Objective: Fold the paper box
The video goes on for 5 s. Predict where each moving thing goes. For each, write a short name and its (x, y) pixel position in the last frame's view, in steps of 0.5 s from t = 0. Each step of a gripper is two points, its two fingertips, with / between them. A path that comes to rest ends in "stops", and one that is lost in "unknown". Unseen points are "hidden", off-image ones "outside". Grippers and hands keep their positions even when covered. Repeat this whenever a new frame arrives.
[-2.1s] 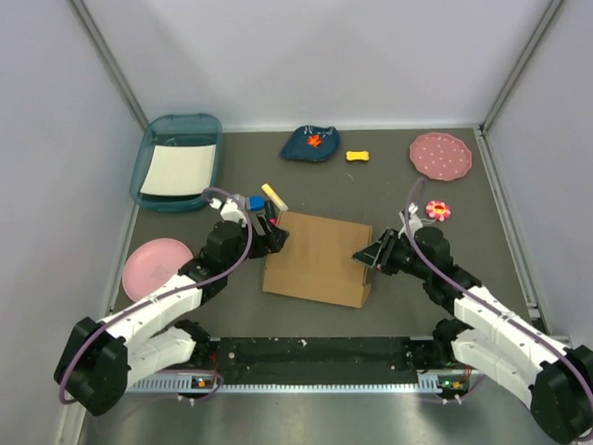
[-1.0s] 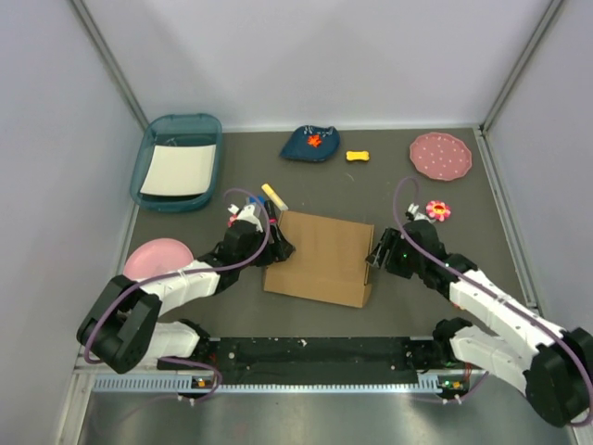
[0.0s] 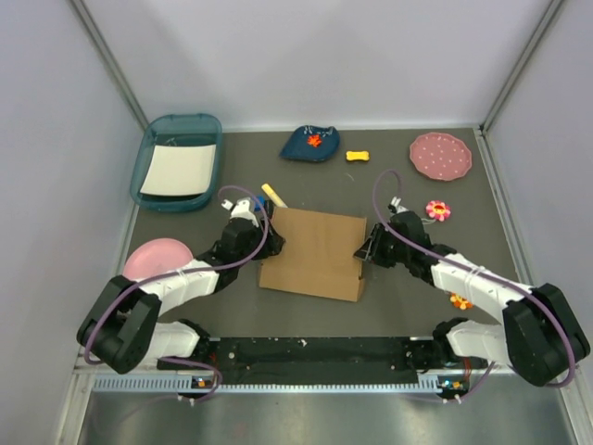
brown cardboard box: (313, 255) (323, 250) (327, 252) (329, 256) stops
robot's left gripper: (269, 244)/(284, 241) (279, 244)/(282, 243) (275, 251)/(290, 248) (258, 243)/(276, 239) (262, 252)/(262, 252) (264, 247)/(264, 247) (267, 249)/(267, 249) (266, 242)/(266, 242) (265, 244)/(265, 244) (274, 251)/(274, 251) (278, 249)/(278, 249)
robot's right gripper: (358, 255)/(363, 257) (367, 246)/(371, 247) (371, 249)/(382, 252) (387, 250)/(398, 254) (394, 261)/(394, 261) (387, 247)/(387, 247) (368, 260)/(368, 260) (375, 245)/(375, 245) (388, 262)/(388, 262) (387, 262)/(387, 262) (380, 261)/(380, 261)

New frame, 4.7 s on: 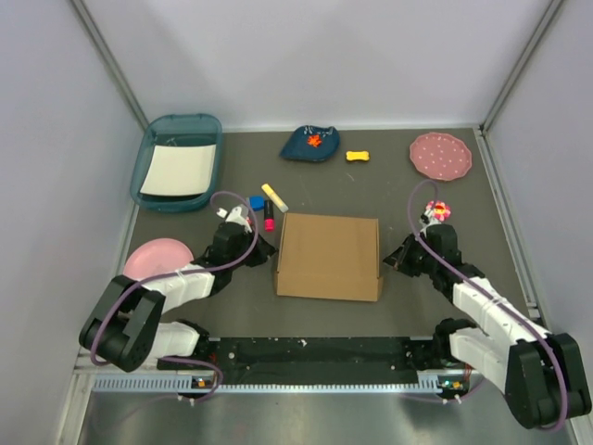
brown cardboard box: (329, 257) (328, 258) (328, 253) (328, 248) (330, 252) (334, 250) (335, 253) (337, 253) (339, 252) (338, 250) (340, 239)
robot's left gripper: (276, 249)/(276, 249) (279, 249)/(279, 249) (278, 238)/(278, 238) (274, 237)/(274, 237) (276, 245)/(276, 245) (278, 241)/(278, 241) (279, 240)/(279, 240) (282, 245)/(282, 245) (282, 242)/(282, 242) (284, 249)/(284, 249) (286, 238)/(286, 238)
robot's right gripper: (384, 260)/(384, 260) (380, 261)/(380, 261) (381, 258)/(381, 258) (384, 235)/(384, 235) (385, 250)/(385, 250) (387, 248)/(387, 248) (391, 248)/(391, 248) (389, 246)/(389, 246) (391, 246)/(391, 246) (390, 242)/(390, 242) (390, 227)/(391, 228)

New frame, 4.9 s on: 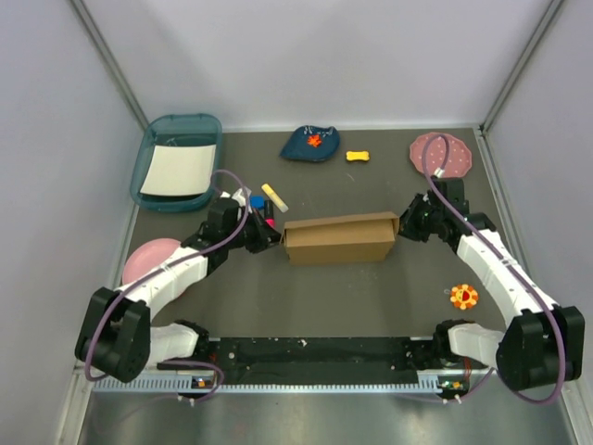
robot's left gripper: (286, 239)/(286, 239) (282, 230)/(283, 230) (269, 230)/(274, 227) (249, 224)/(256, 222) (237, 224)/(243, 221) (234, 221)/(240, 219) (238, 218)/(245, 217) (246, 213)/(254, 214) (262, 207)/(273, 210) (281, 207)/(291, 213) (276, 208)/(285, 212)
robot's right gripper: (390, 228)/(391, 229) (394, 224)/(398, 227) (411, 212)/(417, 216) (402, 212)/(416, 214) (397, 215)/(411, 216) (394, 213)/(405, 213) (397, 209)/(399, 209) (397, 212)/(397, 212) stops

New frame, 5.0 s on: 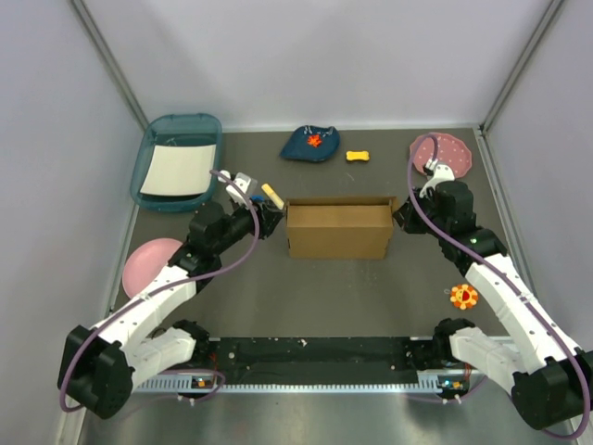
robot's left gripper: (277, 208)/(285, 212) (284, 210)/(286, 211) (284, 208)/(284, 208) (282, 208)/(282, 208) (281, 209)/(281, 209) (285, 208)/(285, 208) (284, 206)/(284, 206) (285, 206)/(285, 206) (284, 207)/(286, 208) (277, 205)/(286, 210) (279, 196)/(293, 203)
robot's right gripper: (394, 214)/(394, 214) (394, 214)/(394, 214) (393, 216)/(393, 216) (390, 216)/(390, 216) (392, 213)/(392, 213) (398, 213)/(398, 213) (401, 219)/(401, 219) (404, 224)/(404, 224) (406, 224)/(406, 224) stops

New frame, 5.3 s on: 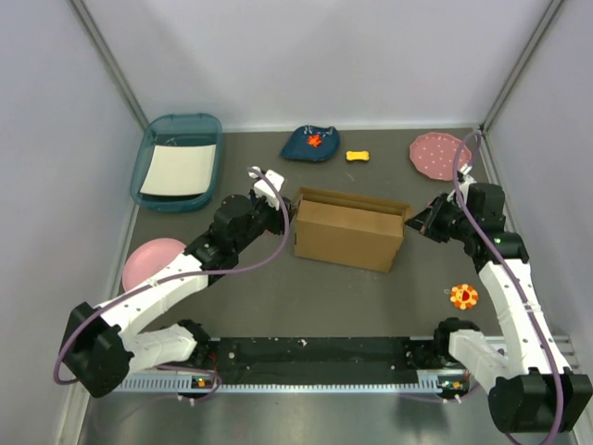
robot's left gripper: (283, 199)/(296, 207) (289, 194)/(297, 199) (290, 195)/(296, 199) (294, 199)/(294, 200) (296, 201)/(296, 201) (297, 200)/(297, 200) (298, 200)/(298, 200) (301, 200)/(301, 200) (300, 208)/(300, 208) (303, 212)/(303, 212) (304, 218)/(304, 218)

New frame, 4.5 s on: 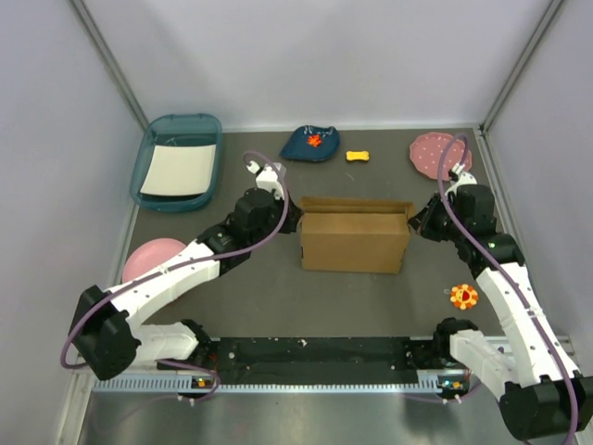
robot's left gripper: (303, 212)/(303, 212) (304, 218)/(304, 218) (304, 216)/(304, 216) (300, 214)/(300, 214) (303, 218)/(303, 218) (305, 219)/(305, 219) (306, 221)/(306, 221) (307, 223)/(307, 223) (309, 223)/(309, 223) stops
robot's right gripper: (409, 221)/(409, 221) (411, 223)/(411, 223) (411, 222)/(411, 222) (411, 222)/(411, 222) (410, 222)/(410, 222) (410, 222)/(410, 222) (411, 223)/(411, 223) (407, 224)/(413, 226) (411, 222)/(419, 224) (419, 217)/(422, 217) (421, 217)/(421, 217)

